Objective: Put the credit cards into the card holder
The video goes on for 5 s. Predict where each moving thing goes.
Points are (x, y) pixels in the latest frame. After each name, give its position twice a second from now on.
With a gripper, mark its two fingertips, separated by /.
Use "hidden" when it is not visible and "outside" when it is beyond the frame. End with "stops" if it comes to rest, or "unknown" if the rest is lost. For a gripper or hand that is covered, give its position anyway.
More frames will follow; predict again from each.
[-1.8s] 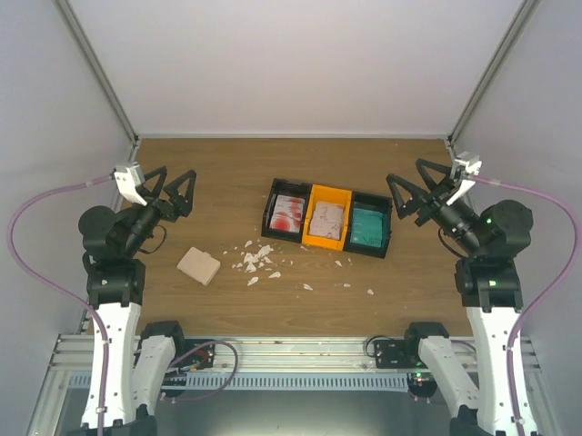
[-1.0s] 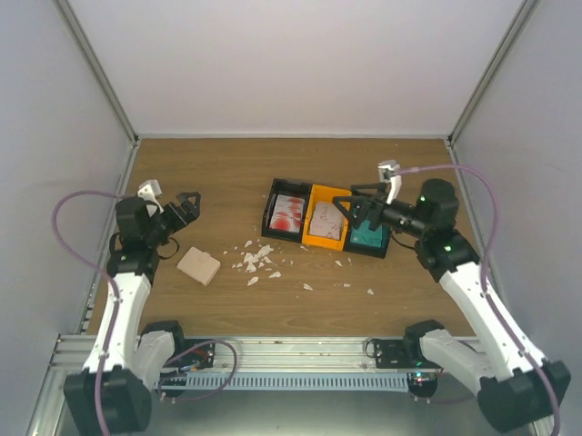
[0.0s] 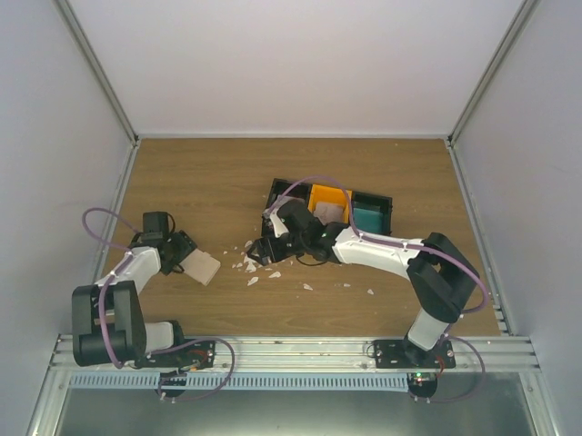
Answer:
beige card holder: (198, 265) (227, 272) (239, 276) (242, 277) (245, 276) (251, 265) (258, 245) (261, 239) (260, 238) (258, 237) (254, 248)
robot's left gripper: (172, 261)/(191, 244) (210, 256)/(225, 250) (220, 257)/(242, 250) (223, 282)/(240, 273) (232, 280)/(240, 275) (235, 270)/(248, 263) (253, 257)/(254, 257) (256, 244)/(257, 245) (257, 241)/(258, 242) (237, 239)/(250, 232) (237, 249)/(253, 235)
robot's right gripper: (248, 254)/(268, 247) (255, 257)/(275, 253) (253, 265)/(267, 262) (246, 275)/(256, 272) (246, 274)/(253, 273) (255, 258)/(257, 258) (265, 246)/(267, 246) (278, 246)/(281, 242) (271, 248)/(271, 248) (265, 249)/(268, 248) (263, 262)/(265, 260)

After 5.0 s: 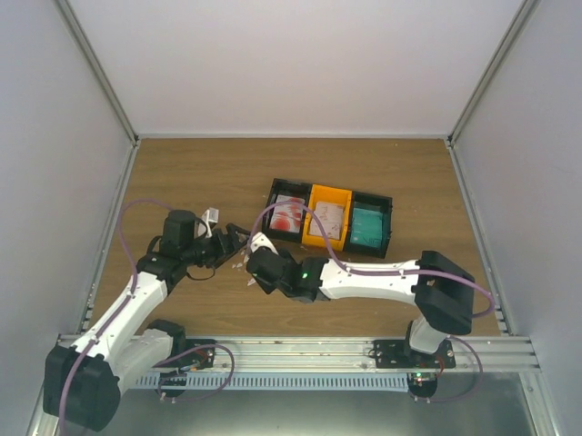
beige card holder: (254, 248) (252, 250) (257, 249) (262, 247) (267, 246) (270, 244) (274, 249) (277, 261) (278, 261) (263, 238) (265, 241)
robot's left gripper: (237, 249)/(253, 235) (247, 248)/(250, 246) (252, 246)/(253, 246) (265, 242)/(266, 242) (265, 242)/(266, 242) (266, 242)/(266, 242) (268, 246)/(269, 247) (270, 256)/(270, 257) (269, 254)/(269, 256) (246, 226)/(260, 232) (251, 239)/(262, 241)
robot's right gripper: (262, 262)/(264, 260) (259, 268)/(261, 266) (260, 258)/(277, 247) (278, 247)/(287, 244) (272, 250)/(276, 249) (273, 252)/(274, 252) (284, 243)/(291, 238) (283, 256)/(288, 246) (281, 261)/(281, 260) (265, 236)/(266, 235) (269, 244)/(271, 243)

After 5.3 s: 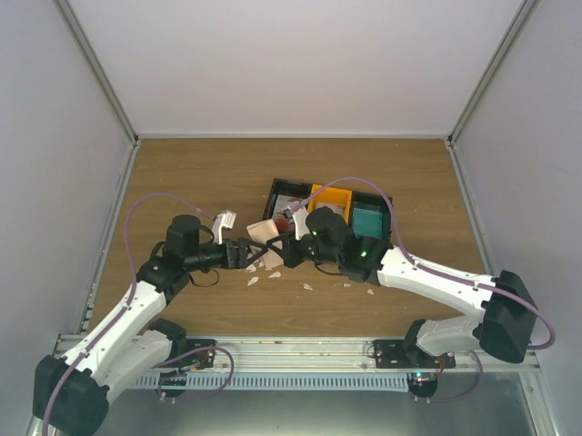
beige card holder: (267, 243) (269, 243) (276, 252) (265, 278) (281, 280) (285, 284) (283, 287) (280, 290) (283, 288) (286, 287) (290, 288)
robot's left gripper: (251, 249)/(266, 249) (251, 252)/(256, 252) (254, 254)/(254, 255) (264, 268)/(265, 268) (276, 272)/(277, 272) (289, 277)/(289, 276) (268, 281)/(270, 281) (248, 275)/(258, 275) (262, 288)/(266, 288) (269, 292)/(272, 292) (266, 294)/(270, 294)
robot's right gripper: (269, 243)/(270, 242) (271, 242)/(273, 241) (270, 253)/(285, 248) (279, 266)/(301, 263) (283, 275)/(297, 273) (288, 275)/(298, 274) (271, 285)/(282, 281) (266, 289)/(280, 284) (269, 285)/(284, 281) (286, 290)/(301, 286) (289, 287)/(306, 283)

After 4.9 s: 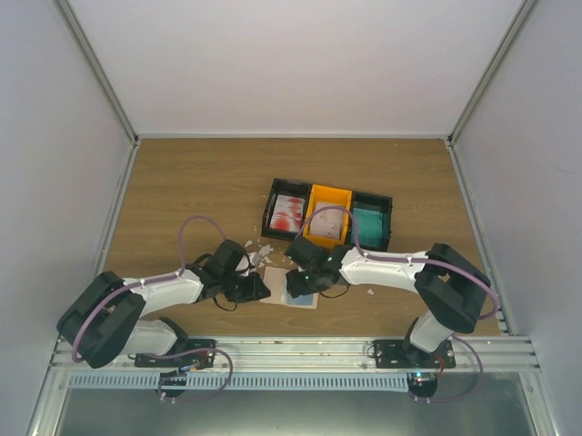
robot's left gripper: (266, 295)/(269, 294) (268, 282)/(277, 281) (268, 280)/(277, 278) (261, 270)/(269, 267) (257, 255)/(263, 252) (263, 246)/(268, 243) (266, 244)/(270, 242) (266, 244)/(271, 242) (268, 242)/(272, 240) (268, 242)/(272, 240) (267, 237)/(272, 235)
robot's right gripper: (288, 289)/(305, 285) (287, 240)/(304, 232) (275, 230)/(289, 214) (280, 216)/(290, 204) (282, 219)/(288, 210) (282, 220)/(285, 215) (280, 221)/(282, 218) (281, 232)/(283, 228) (280, 234)/(283, 228) (281, 226)/(282, 225) (282, 202)/(282, 202)

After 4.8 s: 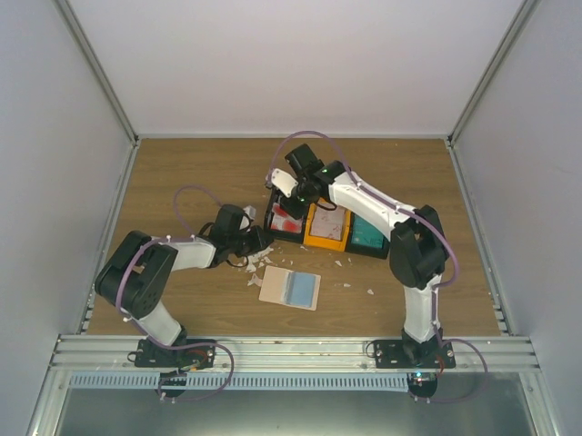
red and white credit card: (286, 215) (290, 213) (290, 217) (286, 234) (284, 237) (281, 247) (282, 272) (284, 279) (284, 283) (283, 287) (288, 288)
robot's left gripper: (268, 240)/(272, 239) (258, 231)/(268, 228) (260, 225)/(274, 222) (277, 237)/(279, 235) (280, 238)/(280, 238) (277, 246)/(277, 246) (278, 275)/(279, 275) (279, 279)/(279, 279) (279, 283)/(280, 283) (279, 286)/(280, 286) (283, 288)/(284, 288)
robot's right gripper: (282, 208)/(282, 208) (293, 199)/(293, 199) (295, 211)/(295, 211) (291, 222)/(291, 222) (292, 228)/(292, 228) (305, 239)/(317, 240) (306, 293)/(322, 287) stops

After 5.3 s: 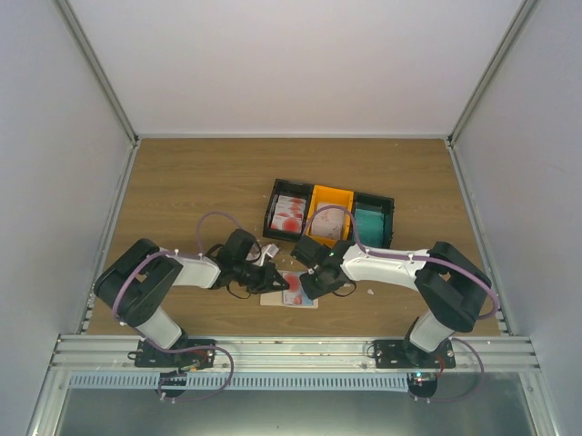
red and white credit card: (292, 289) (295, 289) (299, 289) stops
robot's left gripper: (287, 287)/(288, 287) (290, 288)/(291, 288) (294, 290)/(296, 289) (299, 290)/(302, 290) (292, 291)/(300, 290) (291, 291)/(299, 290) (297, 289)/(299, 289) (297, 289)/(298, 289) (295, 287)/(295, 287) stops

